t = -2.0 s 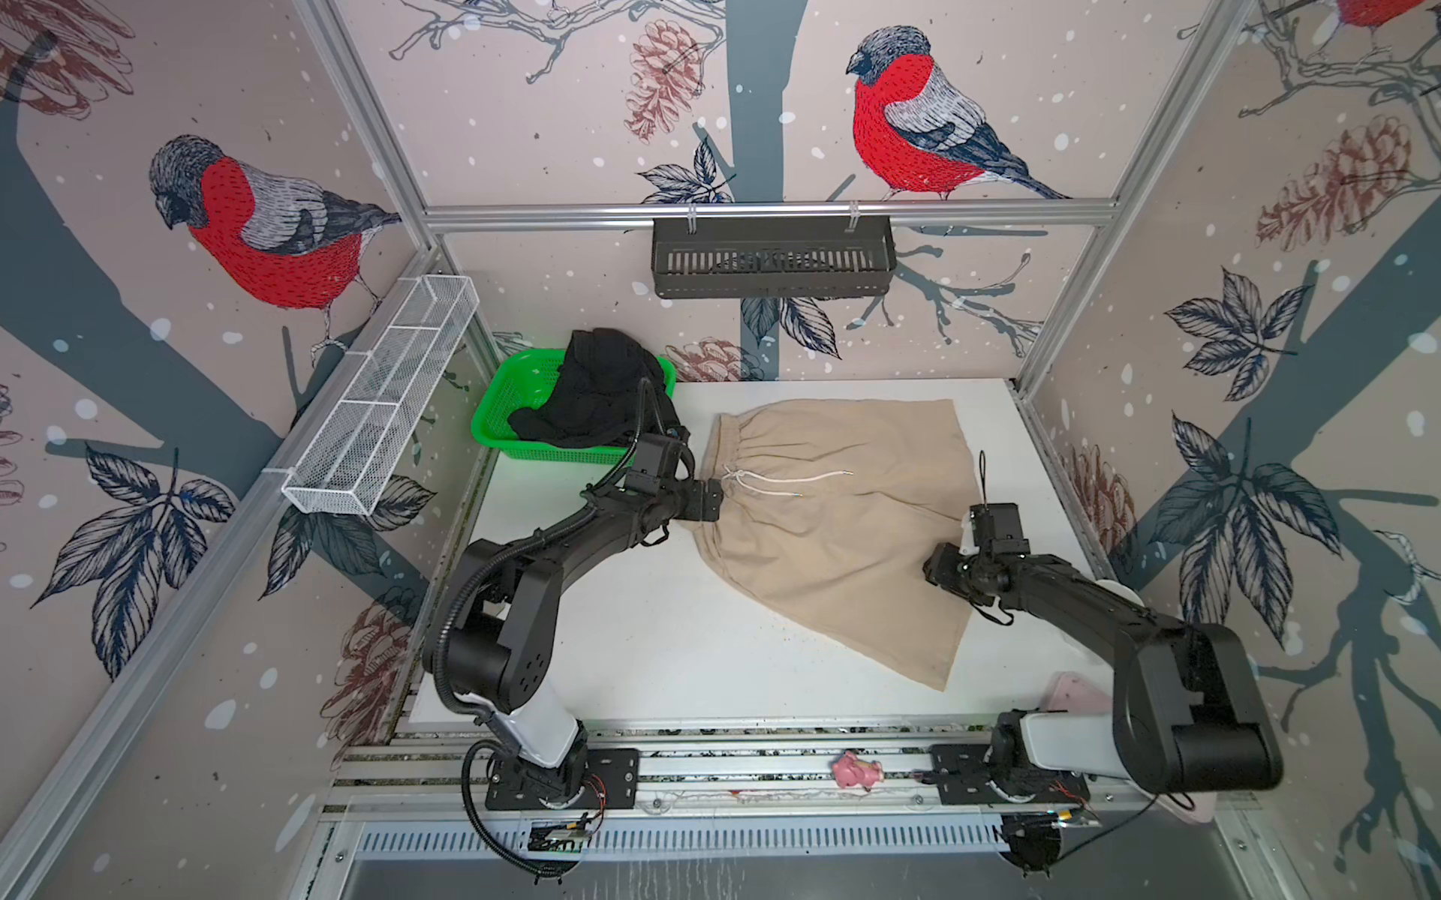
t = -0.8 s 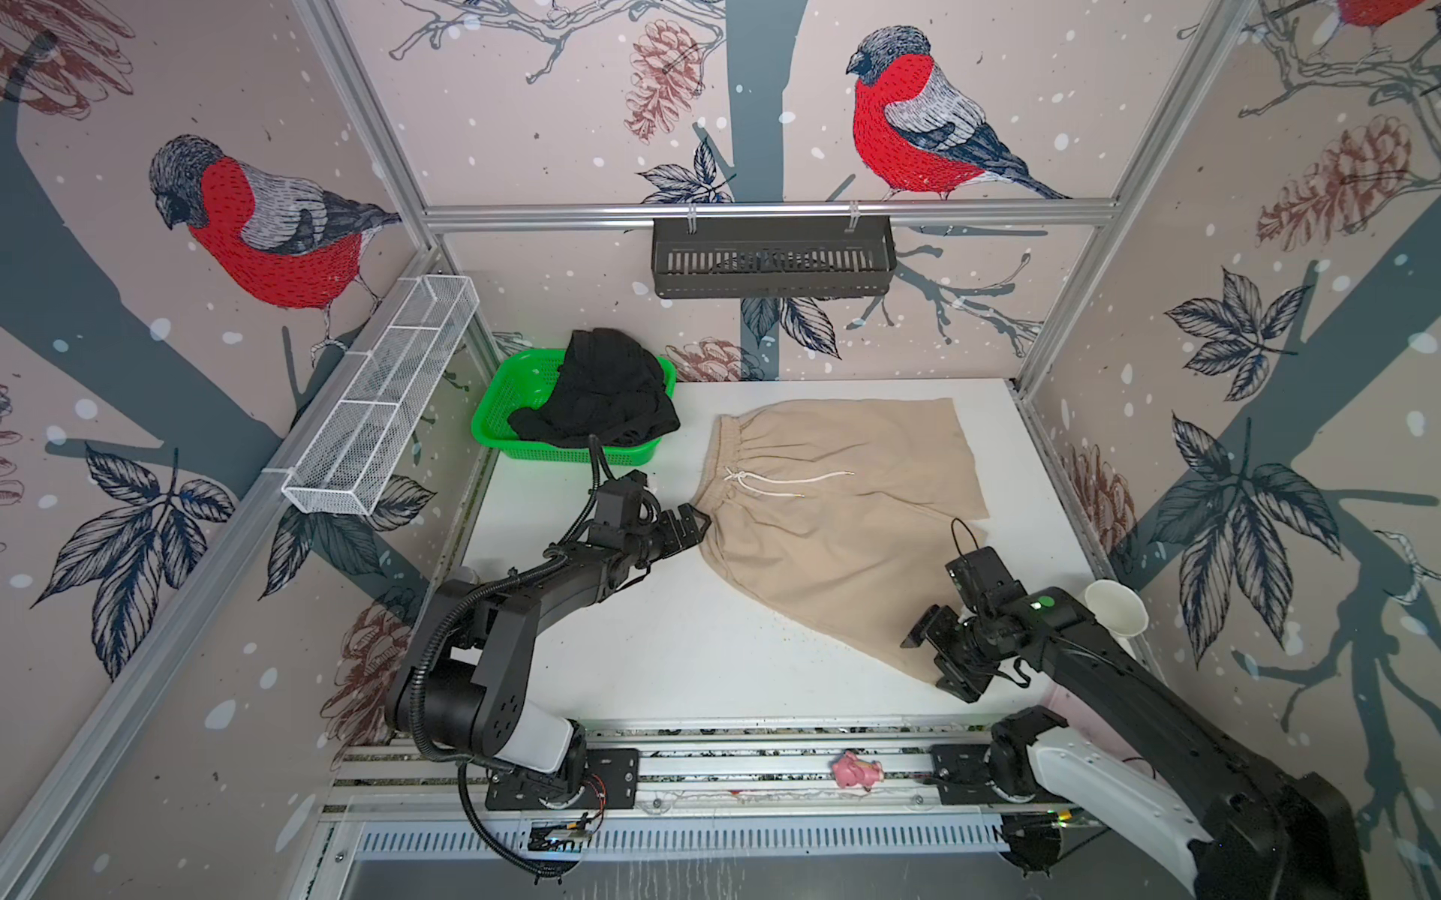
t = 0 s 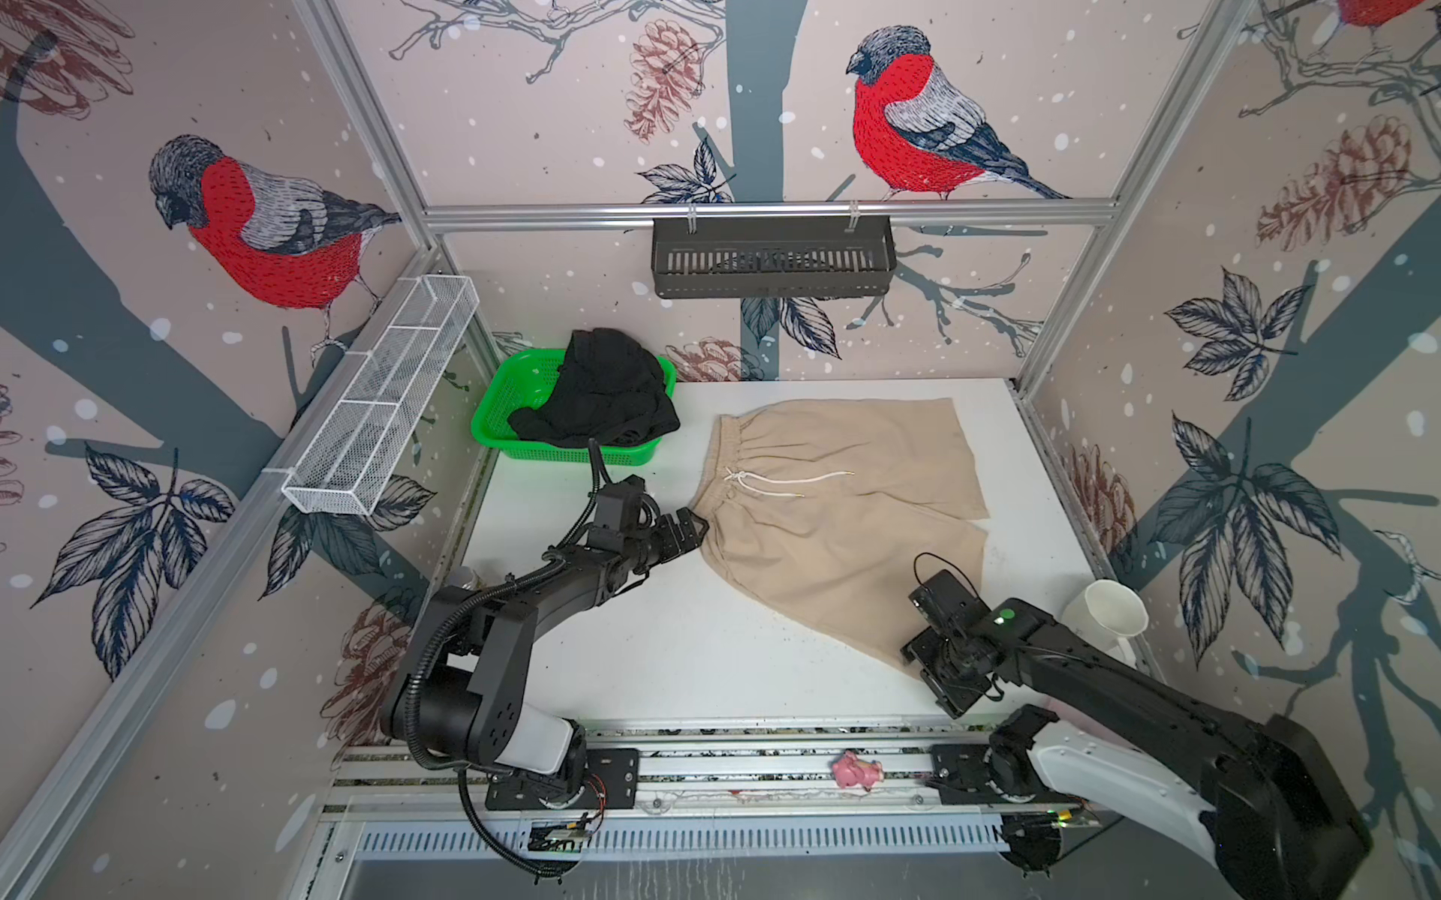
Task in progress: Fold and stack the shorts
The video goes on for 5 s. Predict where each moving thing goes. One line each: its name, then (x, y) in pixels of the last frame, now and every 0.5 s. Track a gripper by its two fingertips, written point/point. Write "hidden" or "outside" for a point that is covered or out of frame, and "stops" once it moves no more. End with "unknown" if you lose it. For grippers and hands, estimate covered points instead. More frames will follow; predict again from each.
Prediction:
beige shorts: (851, 517) (851, 517) (851, 517) (848, 508) (834, 490) (815, 507) (800, 523) (790, 538) (781, 553) stops
robot's left gripper: (669, 544)/(707, 525) (671, 546)/(709, 527) (686, 531)/(719, 516) (695, 507)/(698, 506) (682, 499)/(685, 499) (675, 547)/(679, 547) (655, 568)/(658, 567) (647, 545)/(650, 545) (630, 570)/(634, 569) stops
robot's right gripper: (910, 666)/(939, 703) (936, 695)/(937, 697) (923, 656)/(924, 658) (946, 634)/(947, 635) (970, 584)/(971, 585) (984, 566)/(985, 567) (983, 480)/(985, 481) (968, 421)/(970, 421) (1008, 474)/(1013, 474) (921, 595)/(951, 603) (896, 612)/(923, 623)

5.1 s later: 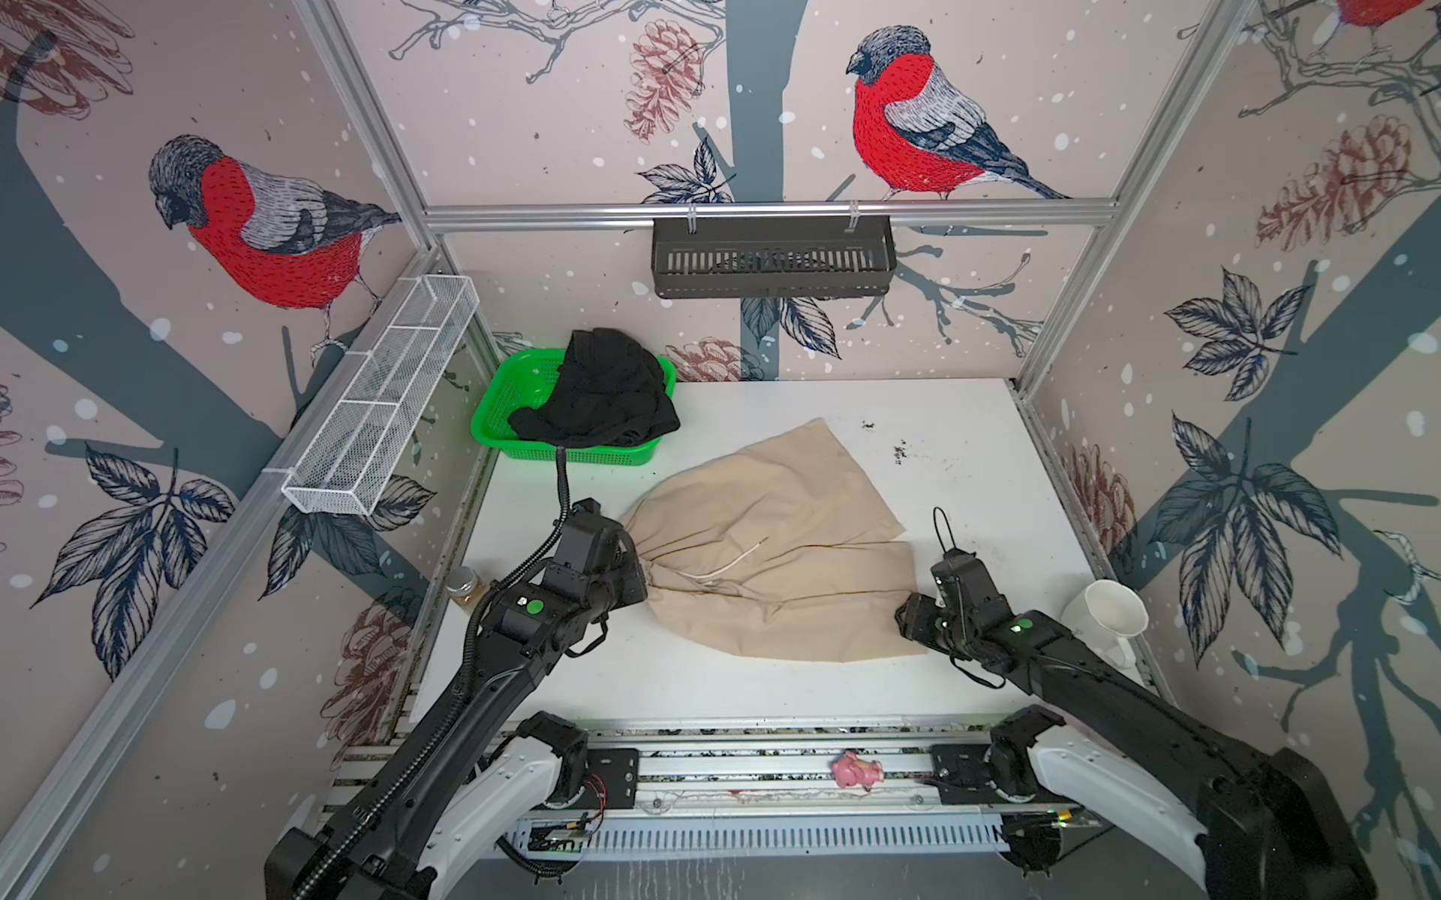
beige shorts: (779, 556) (780, 554) (791, 527) (797, 512) (794, 512) (788, 507) (781, 498) (774, 489) (768, 485) (761, 490) (756, 497)
robot's left gripper: (628, 571)/(631, 570) (626, 570)/(629, 569) (622, 569)/(626, 568) (621, 568)/(624, 567) (623, 571)/(626, 570) (615, 554)/(618, 553) (606, 542)/(609, 541) (605, 531)/(608, 529) (601, 526)/(603, 524) (603, 530)/(606, 528) (568, 501)/(615, 477)
robot's right gripper: (897, 615)/(925, 626) (896, 610)/(910, 615) (922, 537)/(923, 538) (966, 493)/(968, 493) (929, 449)/(931, 449) (890, 426)/(891, 426) (862, 417)/(864, 417) (865, 402)/(867, 402) (863, 384)/(864, 384) (844, 398)/(849, 397) (829, 395)/(859, 395)

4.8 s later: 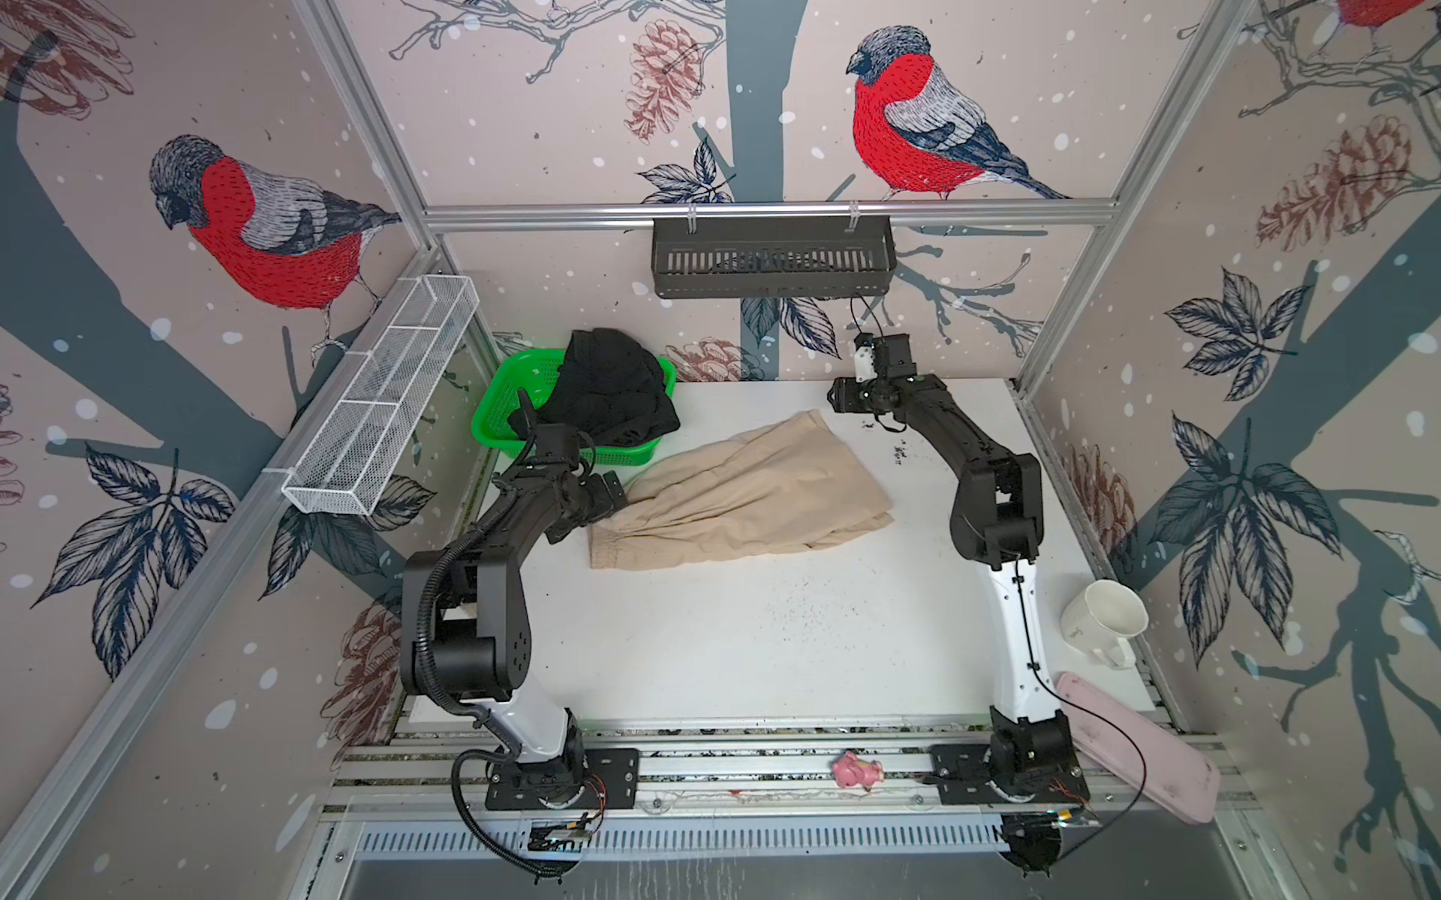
beige shorts: (754, 495) (758, 500) (762, 506) (765, 511) (790, 525) (802, 531) stops
robot's left gripper: (572, 525)/(620, 500) (582, 506)/(628, 485) (631, 492)/(677, 482) (629, 503)/(677, 496) (679, 532)/(722, 530) (691, 495)/(733, 499) (692, 471)/(733, 477) (671, 494)/(710, 491) (666, 514)/(706, 509) (663, 482)/(707, 476) (588, 463)/(642, 449)
robot's right gripper: (828, 395)/(854, 395) (856, 456)/(892, 458) (862, 503)/(893, 506) (900, 537)/(902, 537) (931, 562)/(934, 563) (937, 571)/(954, 578) (911, 486)/(943, 495) (876, 516)/(895, 521) (892, 578)/(906, 583) (925, 503)/(953, 515) (758, 504)/(794, 484)

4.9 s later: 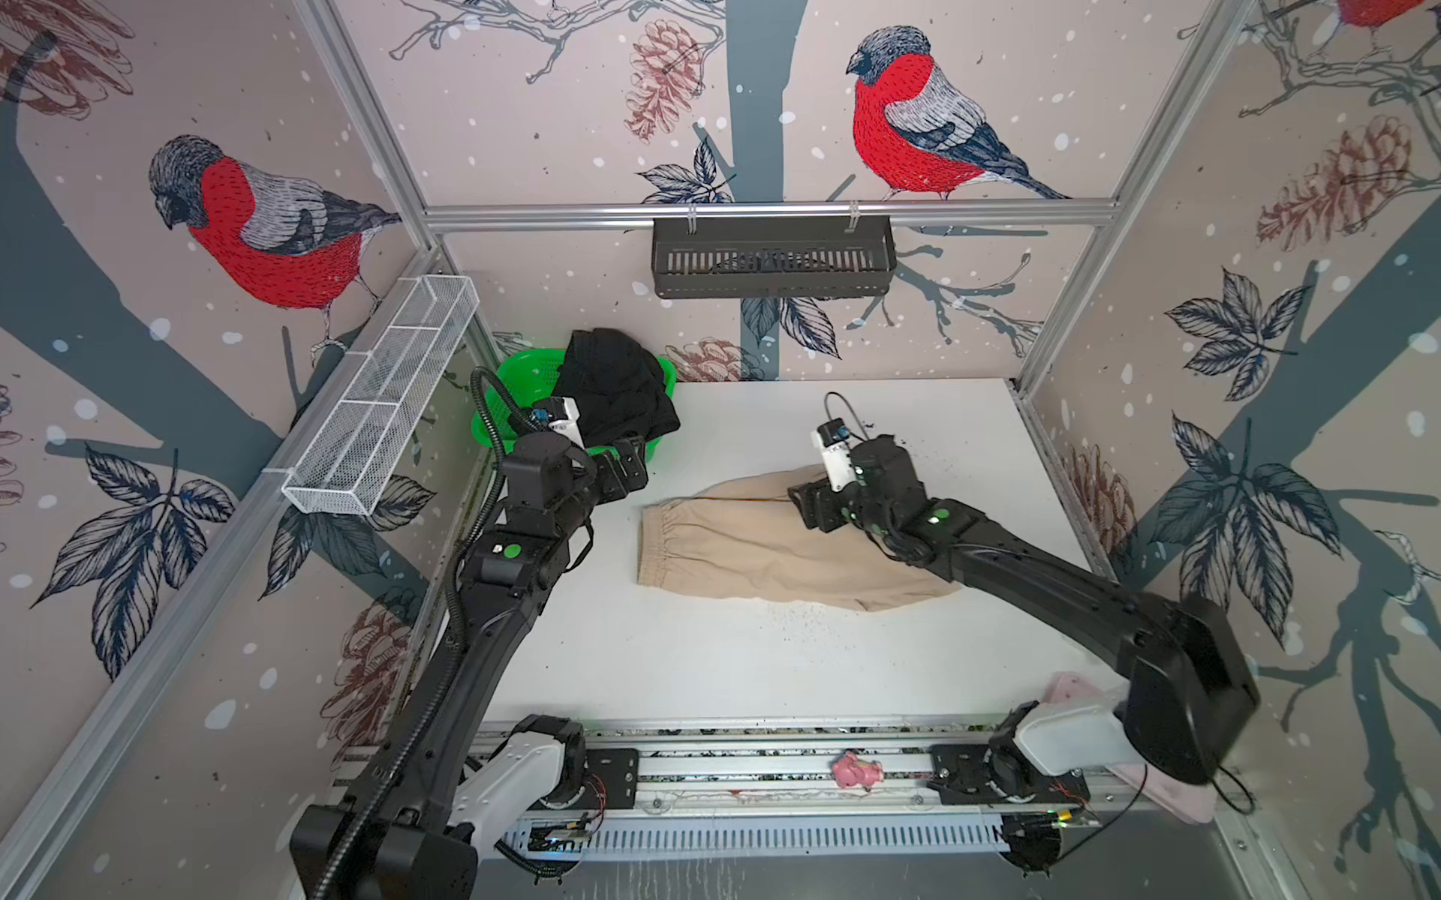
beige shorts: (804, 538) (804, 538) (804, 538) (804, 538) (807, 538) (813, 535) (815, 533) (810, 535) (804, 535) (800, 537) (771, 540)
robot's left gripper: (587, 456)/(641, 441) (593, 495)/(647, 482) (588, 500)/(643, 487) (554, 478)/(609, 457) (534, 471)/(591, 450) (532, 489)/(588, 467) (576, 541)/(620, 515) (614, 559)/(652, 532) (626, 569)/(662, 542) (656, 548)/(657, 547) (638, 514)/(641, 512)
robot's right gripper: (790, 491)/(827, 476) (724, 569)/(754, 544) (749, 570)/(781, 543) (662, 588)/(688, 539) (655, 596)/(670, 545) (674, 576)/(676, 569) (680, 570)/(682, 566) (671, 573)/(673, 569) (665, 574)/(667, 570) (656, 587)/(669, 564) (742, 549)/(747, 543)

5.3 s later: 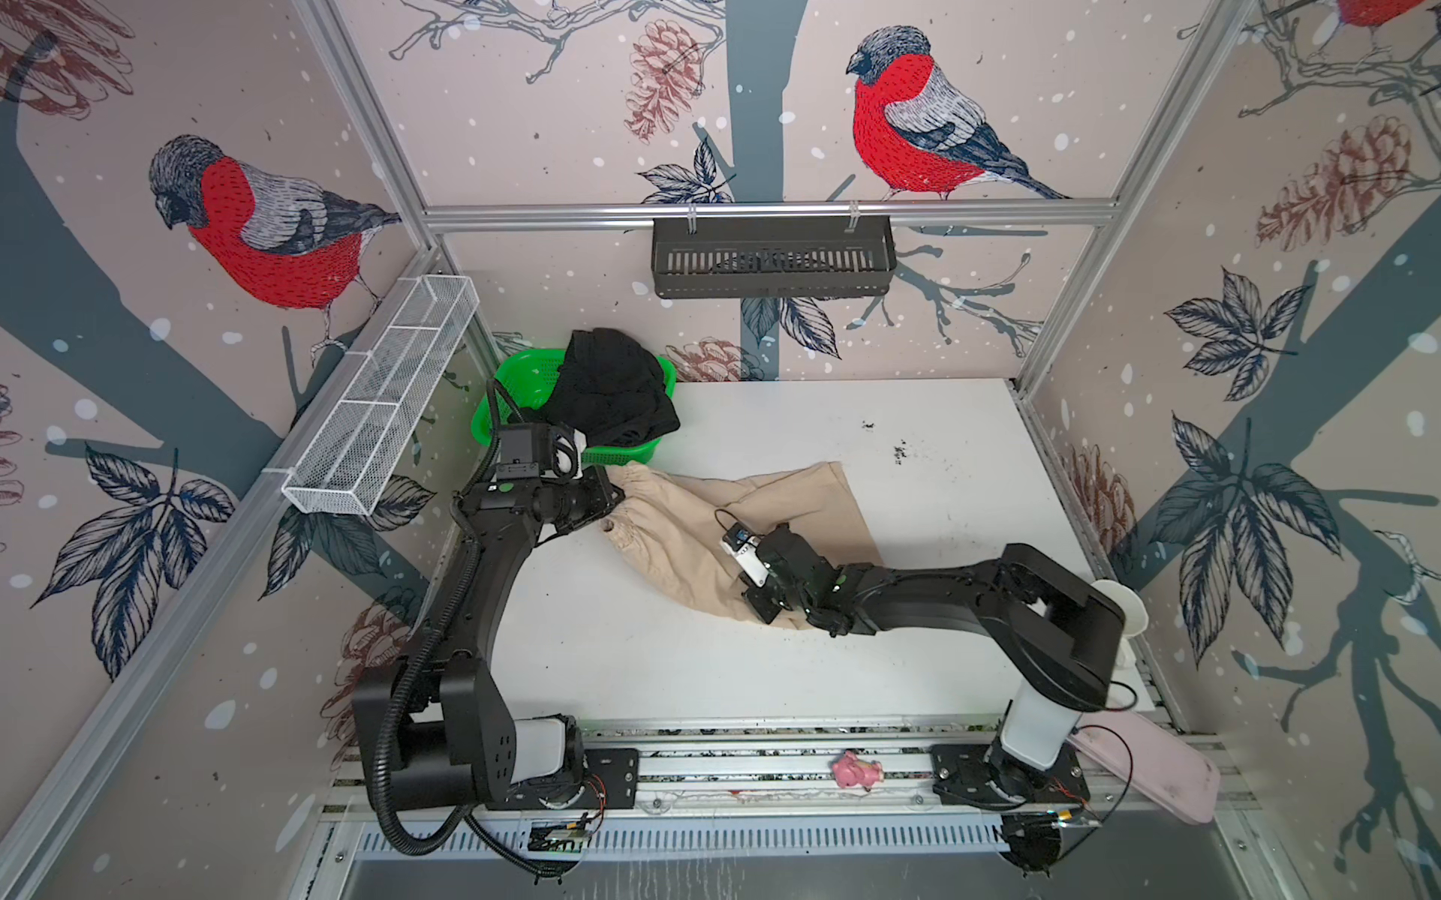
beige shorts: (743, 542) (727, 551) (716, 556) (707, 558) (701, 558) (705, 558) (709, 558) (713, 559) stops
robot's left gripper: (619, 496)/(623, 494) (599, 485)/(603, 483) (589, 487)/(594, 486) (587, 491)/(592, 489) (593, 485)/(597, 483) (611, 487)/(615, 485) (663, 491)/(667, 489) (714, 514)/(718, 513) (723, 517)/(756, 509) (681, 510)/(730, 505) (656, 562)/(703, 552)
robot's right gripper: (740, 579)/(741, 578) (663, 581)/(668, 573) (686, 543)/(686, 542) (667, 529)/(668, 528) (649, 521)/(662, 510) (771, 558)/(774, 556) (803, 602)/(805, 601) (786, 606)/(791, 603) (773, 607)/(796, 593) (770, 547)/(805, 530) (782, 589)/(794, 582)

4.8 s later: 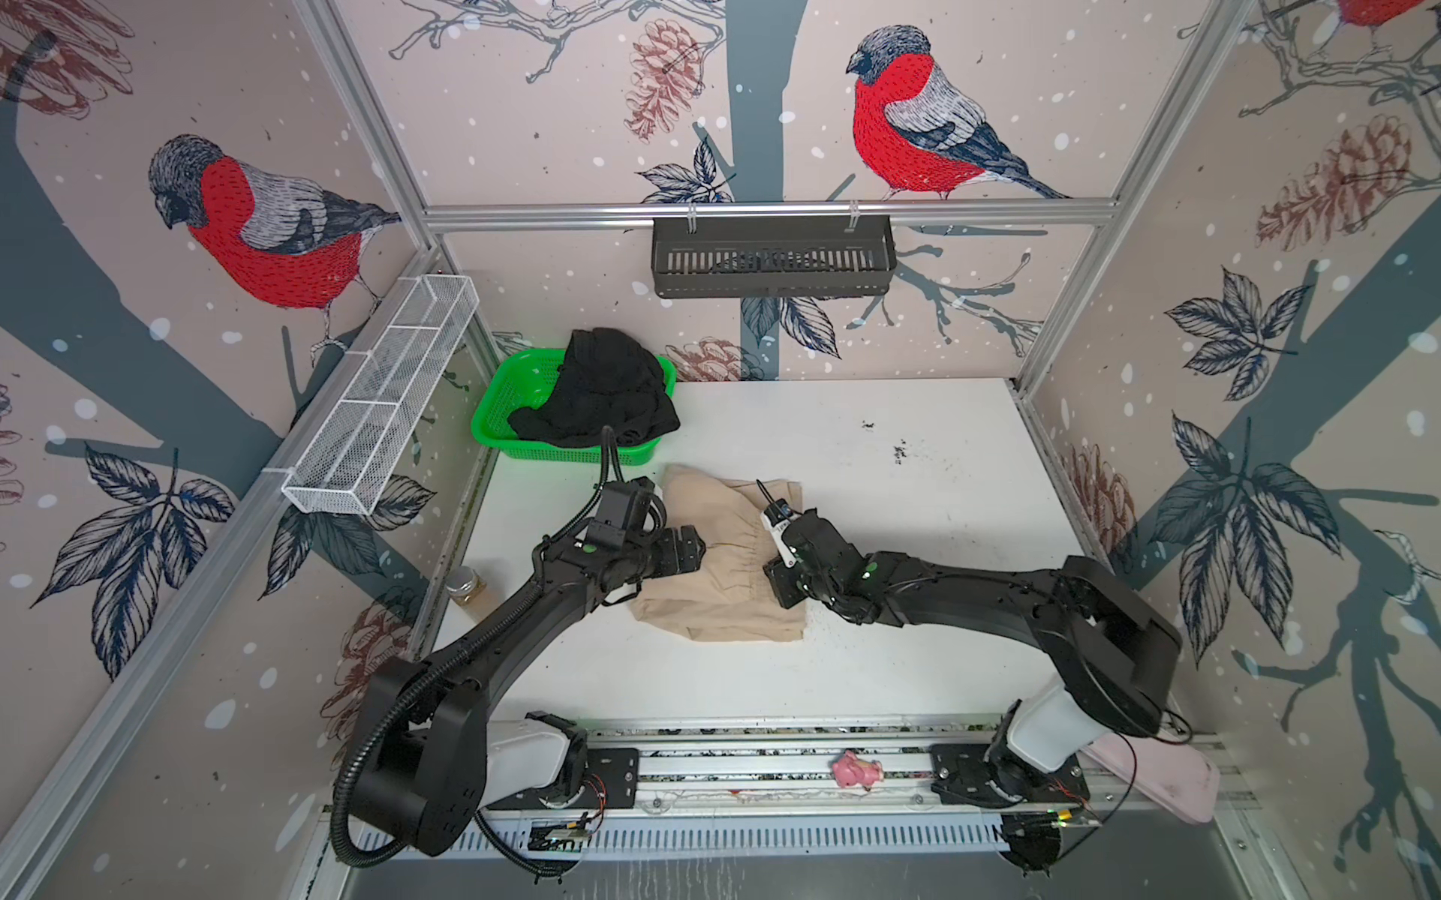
beige shorts: (723, 558) (723, 558) (723, 558) (729, 553) (735, 548) (762, 519) (832, 478) (918, 443) (952, 434) stops
robot's left gripper: (657, 556)/(704, 547) (648, 553)/(696, 543) (636, 534)/(686, 525) (632, 533)/(682, 524) (589, 518)/(641, 501) (590, 530)/(641, 513) (595, 540)/(646, 523) (598, 541)/(649, 525) (599, 541)/(650, 526) (589, 518)/(641, 503) (586, 497)/(638, 480)
robot's right gripper: (765, 570)/(779, 562) (790, 567)/(810, 557) (768, 527)/(789, 517) (773, 512)/(799, 499) (699, 554)/(725, 516) (709, 567)/(733, 528) (801, 478)/(840, 468) (889, 433)/(930, 433) (917, 418)/(959, 416) (900, 381)/(947, 380) (866, 472)/(918, 459)

